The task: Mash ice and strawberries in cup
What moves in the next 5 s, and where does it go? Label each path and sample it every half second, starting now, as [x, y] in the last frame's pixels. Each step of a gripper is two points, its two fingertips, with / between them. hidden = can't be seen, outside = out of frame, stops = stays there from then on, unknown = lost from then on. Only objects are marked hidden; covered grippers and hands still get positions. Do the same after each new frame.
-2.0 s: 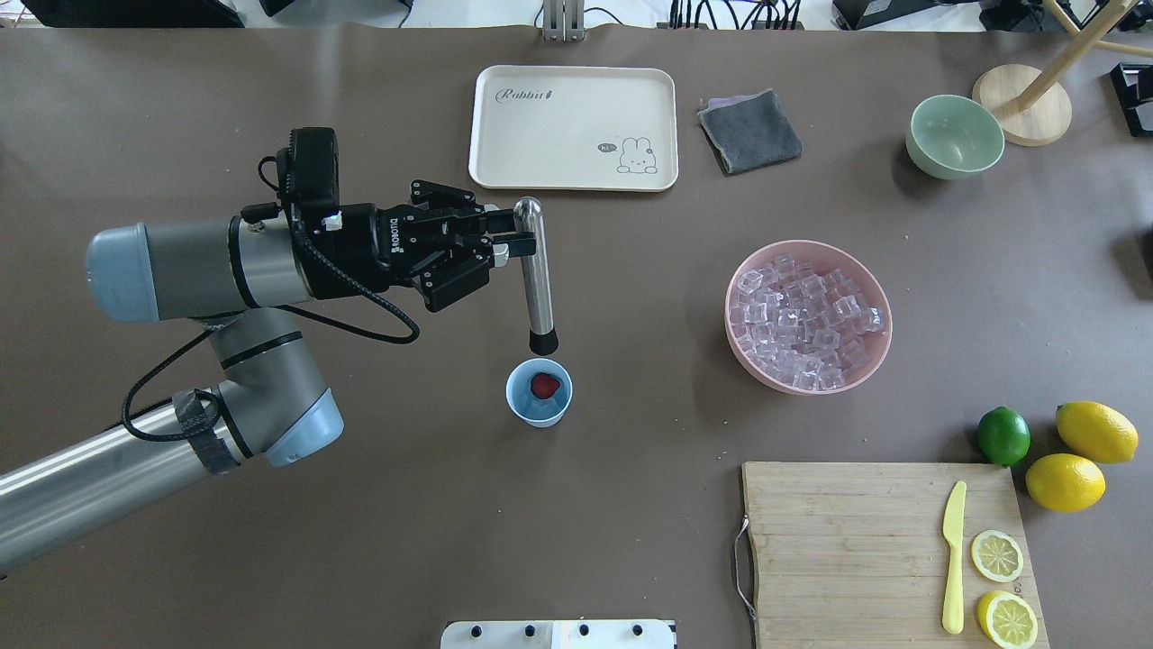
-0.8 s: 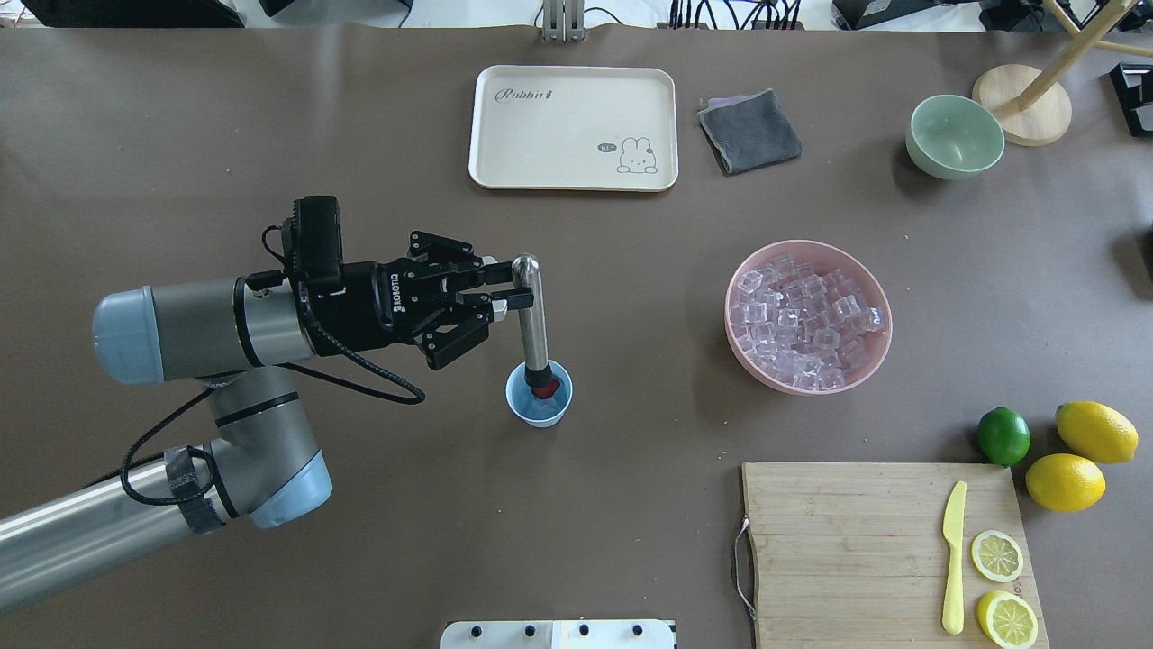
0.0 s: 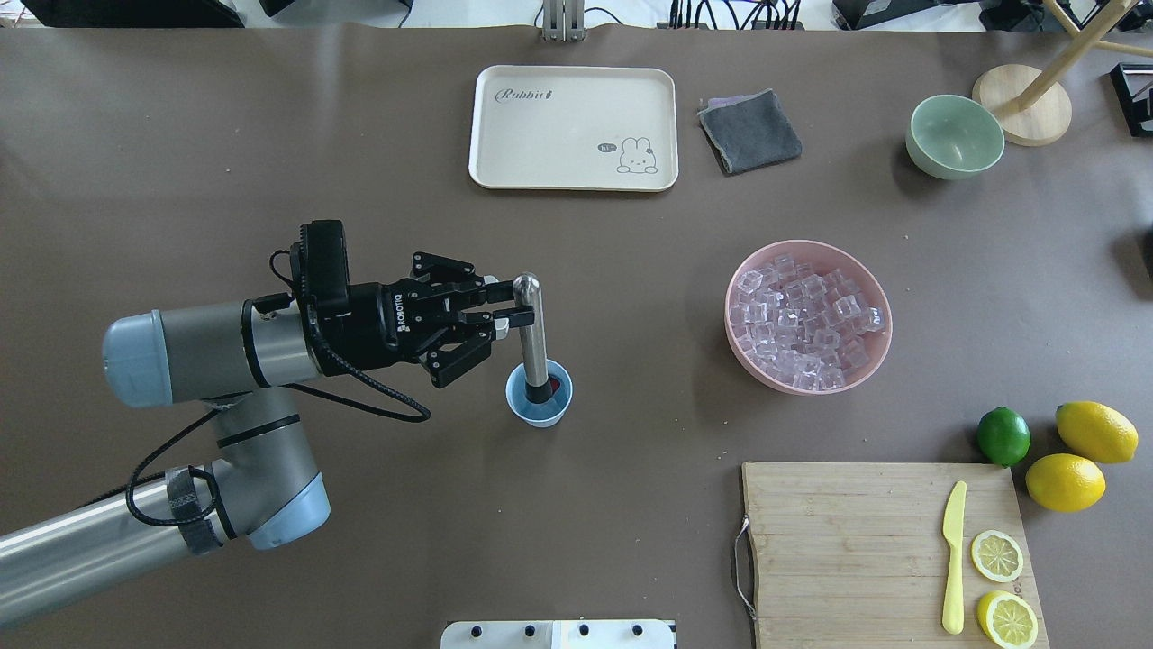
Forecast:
steel muddler with black tip: [533, 339] [546, 368] [552, 363] [550, 342] [542, 330] [537, 332] [535, 333] [532, 327] [526, 300] [520, 273] [505, 234]
robot's left gripper: [528, 291]/[534, 313] [542, 321]/[548, 343] [547, 318]/[553, 340] [543, 293]/[550, 315] [535, 279]/[543, 301] [531, 281]/[539, 303] [529, 283]/[536, 303] [529, 288]/[537, 308] [533, 291]/[541, 311] [539, 260]/[548, 279] [502, 170]/[512, 187]

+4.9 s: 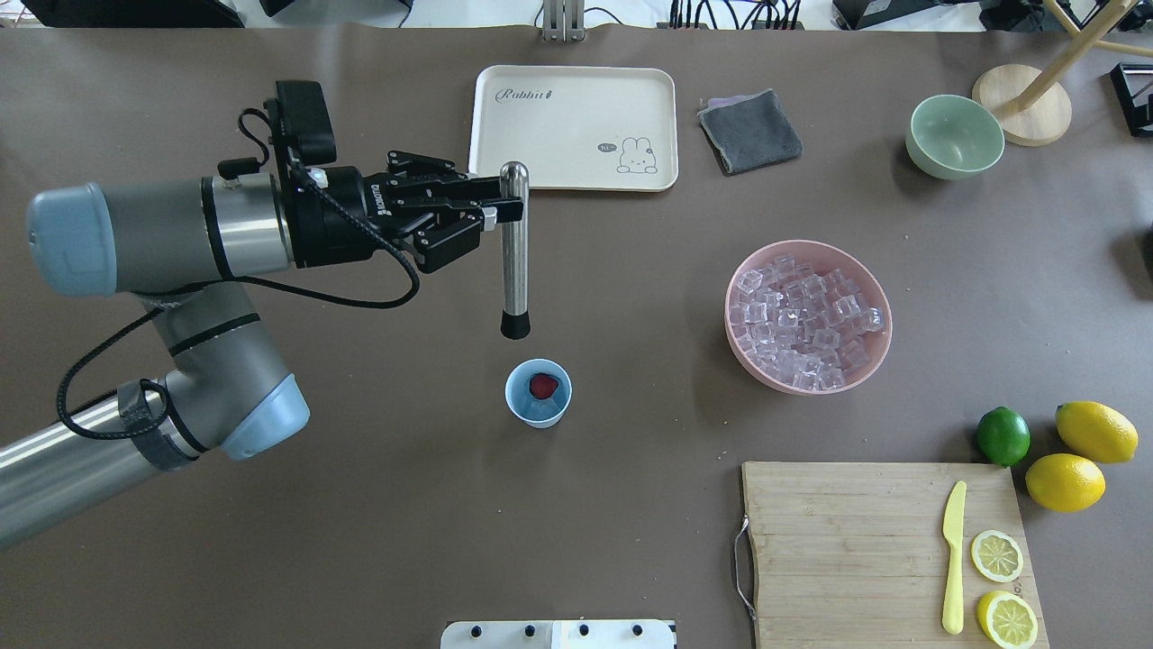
steel muddler with black tip: [515, 249] [436, 142] [351, 83] [224, 28] [89, 6] hidden hidden hidden hidden hidden hidden
robot's left gripper: [511, 186]/[520, 203] [430, 65]/[442, 76] [355, 12]/[369, 18] outside outside outside outside outside outside outside outside
robot's right gripper: [1140, 118]/outside [1136, 121]/outside [1136, 121]/outside [1136, 122]/outside [1126, 125]/outside [1124, 135]/outside [1127, 144]/outside [1125, 145]/outside [1118, 145]/outside [1094, 154]/outside [1085, 156]/outside

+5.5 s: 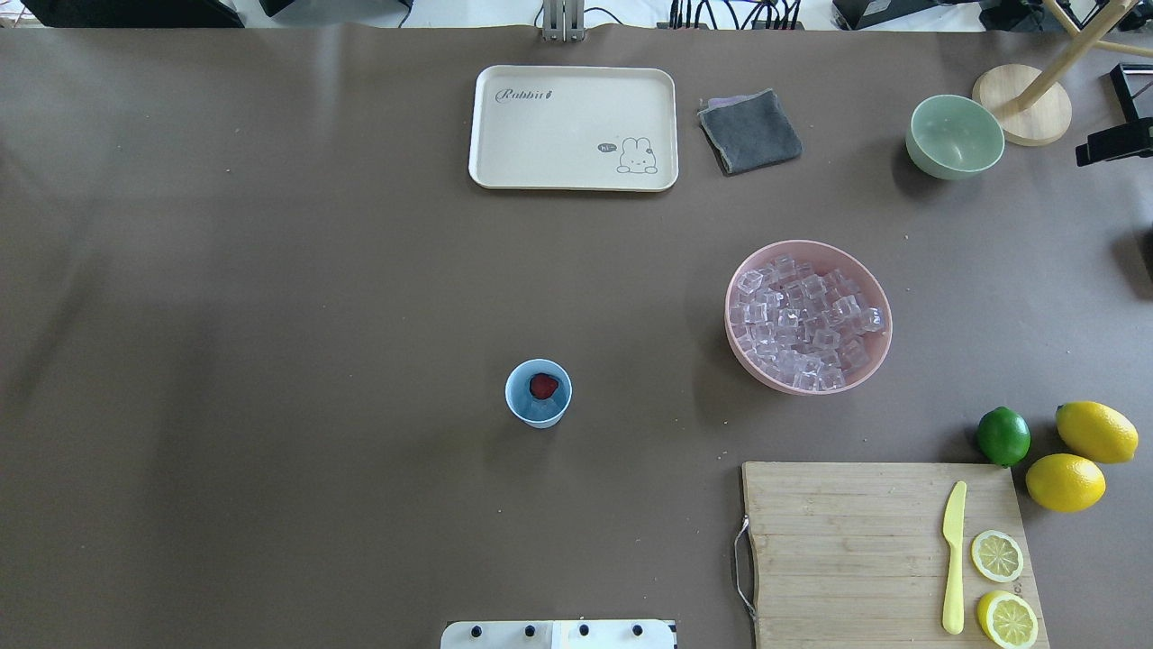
robot's right gripper: [1082, 157]/outside [1077, 160]/outside [1075, 162]/outside [1074, 163]/[1151, 151] [1066, 167]/[1144, 154] [1063, 169]/[1140, 155] [1062, 170]/[1139, 156] [1062, 171]/[1140, 157] [1064, 173]/[1141, 159] stops

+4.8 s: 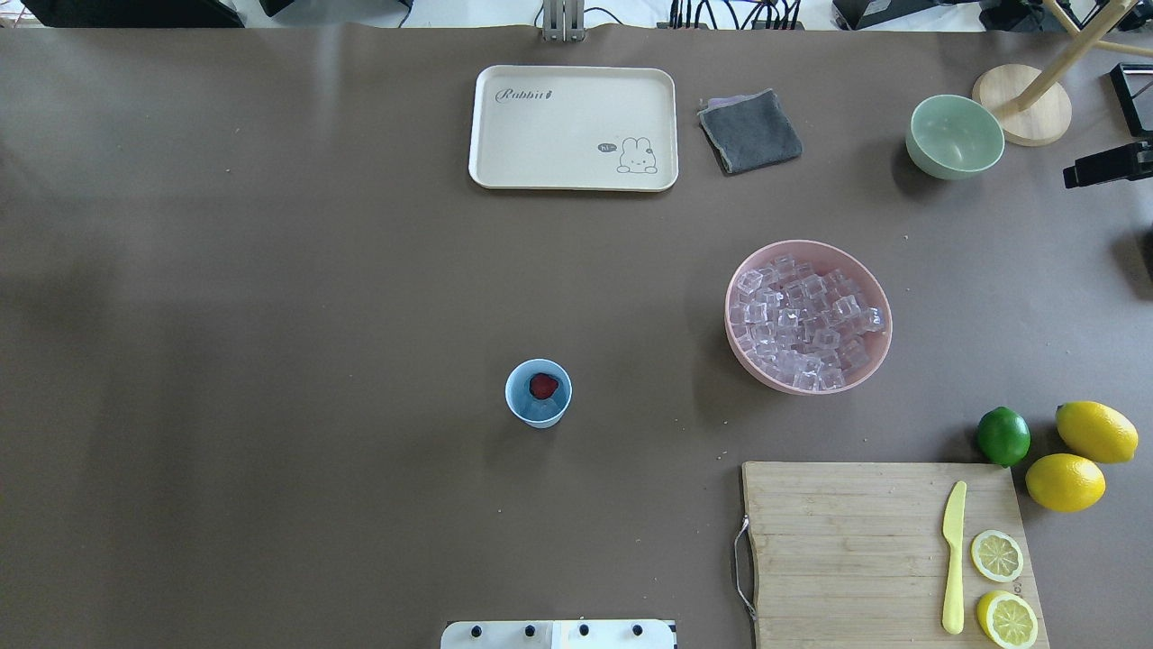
robot's right gripper: [1070, 178]/[1147, 164] [1073, 182]/[1151, 167] [1075, 192]/[1151, 179] [1075, 205]/[1148, 193] [1094, 190]/outside [1083, 172]/outside [1124, 167]/outside outside outside outside outside

